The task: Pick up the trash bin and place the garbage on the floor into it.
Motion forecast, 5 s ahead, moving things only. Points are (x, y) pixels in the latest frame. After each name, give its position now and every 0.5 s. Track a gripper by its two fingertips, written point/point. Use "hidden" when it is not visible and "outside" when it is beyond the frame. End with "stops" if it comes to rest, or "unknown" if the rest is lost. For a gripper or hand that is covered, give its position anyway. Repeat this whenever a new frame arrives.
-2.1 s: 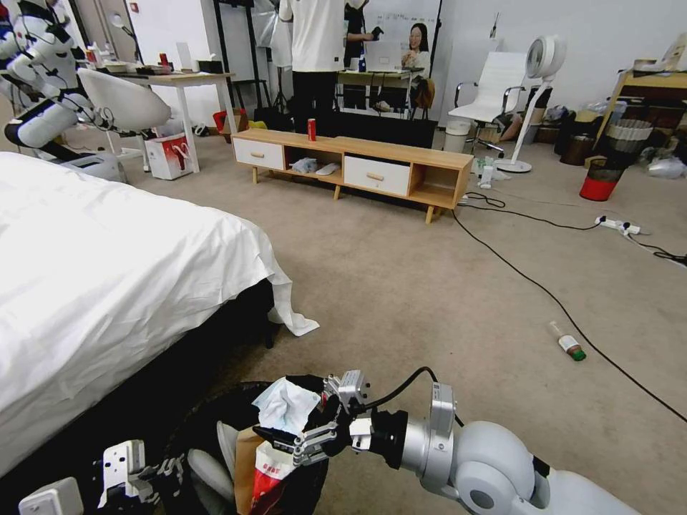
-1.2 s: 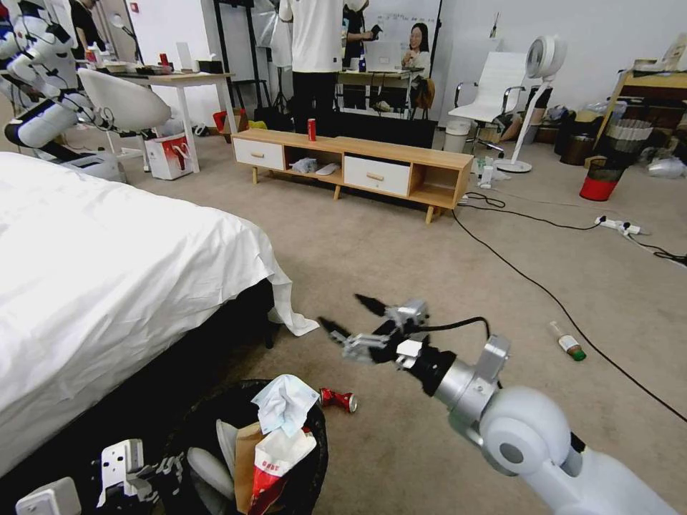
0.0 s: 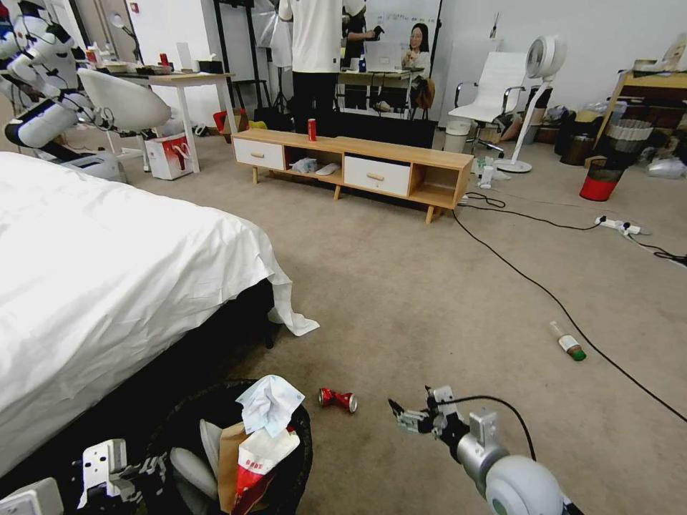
crushed red soda can: (337, 400) (337, 400) (337, 400) (337, 400) (337, 400) (337, 400) (337, 401) (337, 408) (337, 417) (337, 429) (337, 445)
robot's right gripper: (427, 387)/(390, 399) (440, 397)/(402, 410) (454, 387)/(413, 401) (472, 395)/(428, 409) (483, 413)/(437, 428) (482, 413)/(436, 429) (481, 411)/(436, 427) stops

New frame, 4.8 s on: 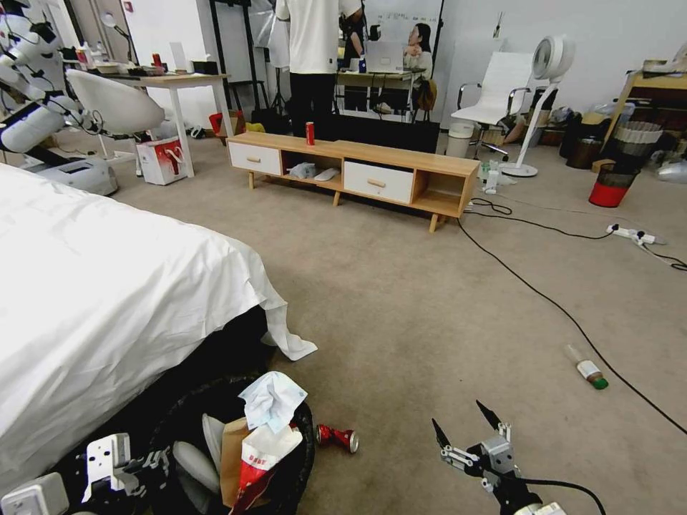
black-lined trash bin: (232, 447) (230, 446) (230, 446) (224, 451) (217, 458) (215, 459) stops
crushed red soda can: (337, 438) (337, 456) (337, 470) stops
pale blue face mask: (273, 400) (270, 400) (272, 400) (266, 403) (260, 412) (258, 413) stops
robot's left gripper: (167, 444)/(169, 443) (164, 444)/(167, 443) (165, 443)/(168, 442) (159, 451)/(161, 450) (151, 461)/(154, 460) (149, 462)/(152, 461) stops
robot's right gripper: (479, 406)/(435, 424) (479, 405)/(435, 423) (478, 403)/(434, 421) (457, 388)/(418, 409) (417, 382)/(388, 408) (383, 397)/(357, 424) (338, 426)/(314, 459) (335, 446)/(311, 479) (361, 466)/(336, 497) (359, 458)/(334, 486) (356, 463)/(335, 487)

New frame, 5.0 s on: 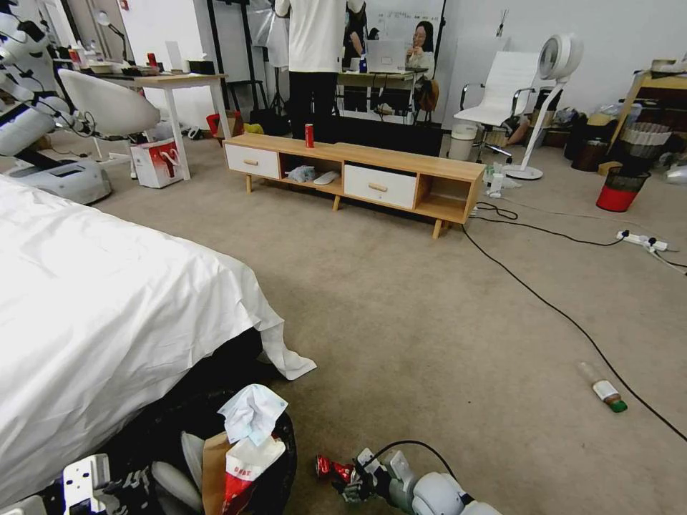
black-lined trash bin: (211, 460) (211, 460) (213, 461) (226, 462) (234, 464) stops
crushed red soda can: (337, 471) (340, 472) (351, 452) (378, 363) (334, 318) (245, 317) (221, 365) (234, 401) (245, 411) (250, 428) (252, 435)
pale blue face mask: (253, 413) (252, 413) (255, 414) (267, 418) (274, 421) (280, 425) stops
robot's left gripper: (144, 465)/(147, 464) (144, 465)/(147, 463) (145, 465)/(148, 464) (160, 464)/(162, 463) (170, 466)/(172, 465) stops
robot's right gripper: (356, 463)/(335, 487) (356, 471)/(344, 485) (363, 460)/(350, 473) (402, 366)/(387, 375) (356, 304)/(345, 320) (258, 317)/(249, 345) (247, 360)/(237, 388) (262, 396)/(252, 423) (268, 404)/(258, 430) (270, 402)/(256, 436) (280, 396)/(257, 447)

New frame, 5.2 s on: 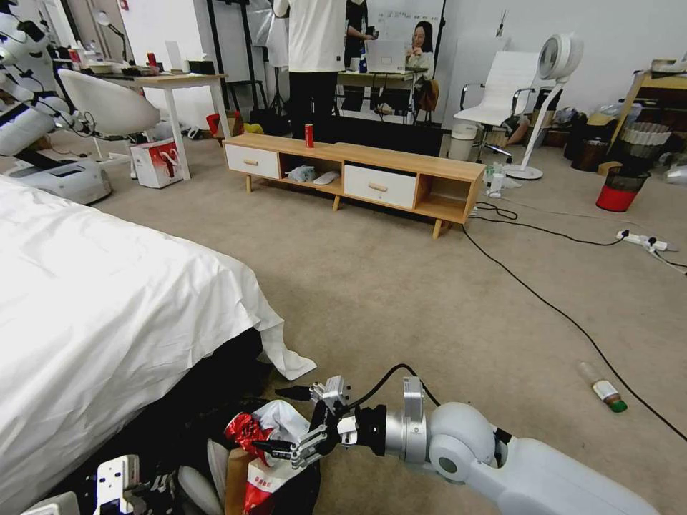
black-lined trash bin: (237, 468) (236, 466) (237, 459) (243, 448) (239, 442) (232, 441) stops
crushed red soda can: (252, 436) (252, 435) (254, 427) (261, 420) (258, 413) (252, 413) stops
pale blue face mask: (279, 428) (278, 425) (281, 420) (288, 411) (286, 406) (281, 407) stops
robot's left gripper: (172, 469)/(175, 468) (171, 465)/(173, 464) (172, 455)/(175, 454) (181, 439)/(184, 439) (179, 428)/(181, 428) (170, 427)/(173, 426) stops
robot's right gripper: (280, 395)/(257, 446) (289, 368)/(266, 417) (454, 301)/(415, 321) (630, 387)/(563, 392) (645, 438)/(573, 438) (625, 443)/(558, 444) stops

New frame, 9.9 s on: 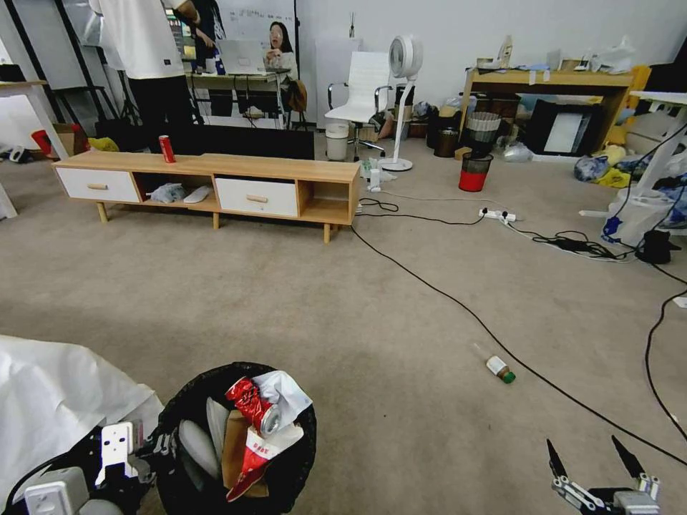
robot's right gripper: (616, 444)/(550, 446) (615, 444)/(550, 446) (615, 443)/(550, 445) (616, 443)/(550, 445) (617, 441)/(551, 444) (621, 437)/(556, 440) (654, 478)/(590, 479) (607, 490)/(556, 495) (577, 472)/(534, 479) (553, 462)/(515, 470) (551, 457)/(512, 464)

